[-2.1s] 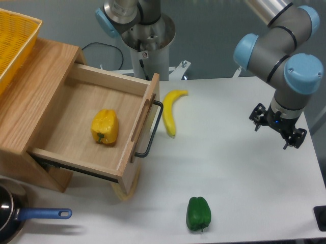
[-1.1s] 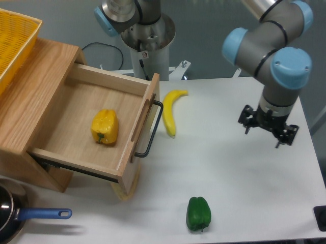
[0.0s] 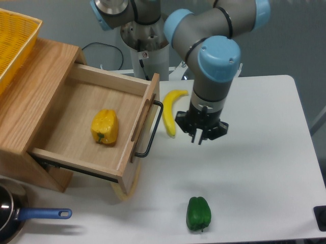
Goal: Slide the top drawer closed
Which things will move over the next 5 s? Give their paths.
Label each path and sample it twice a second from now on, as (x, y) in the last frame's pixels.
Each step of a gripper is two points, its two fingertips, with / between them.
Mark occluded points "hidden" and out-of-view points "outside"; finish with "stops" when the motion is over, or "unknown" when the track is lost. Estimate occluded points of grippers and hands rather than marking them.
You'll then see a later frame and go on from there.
wooden top drawer with black handle: (97, 124) (97, 124) (97, 124) (97, 123) (94, 123) (86, 121) (74, 117) (61, 114) (50, 111) (41, 109) (34, 107)
yellow bell pepper: (105, 127) (105, 127) (105, 127) (105, 127) (102, 126) (94, 124) (82, 121) (70, 117) (59, 114) (51, 112) (45, 111)
gripper: (201, 142)/(193, 140) (188, 137)/(180, 135) (176, 135)/(167, 132) (163, 132)/(158, 131) (160, 132)/(156, 131) (152, 130)/(147, 129) (138, 128)/(134, 127) (123, 128)/(119, 126) (111, 127)/(107, 125) (101, 126)/(97, 124) (94, 126)/(89, 124)

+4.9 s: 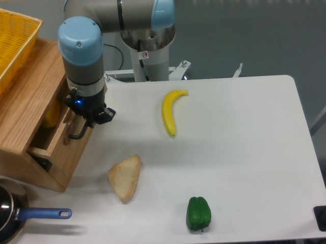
wooden top drawer with black handle: (36, 107) (28, 105) (25, 104) (21, 103) (19, 103) stops
gripper: (95, 125)/(90, 123) (86, 125)/(82, 123) (79, 125)/(75, 123) (77, 126)/(72, 124) (76, 128)/(72, 126) (95, 131)/(90, 130) (150, 135)/(133, 130) (194, 129)/(171, 124) (232, 120)/(201, 113) (253, 122)/(226, 108) (271, 137)/(245, 122)

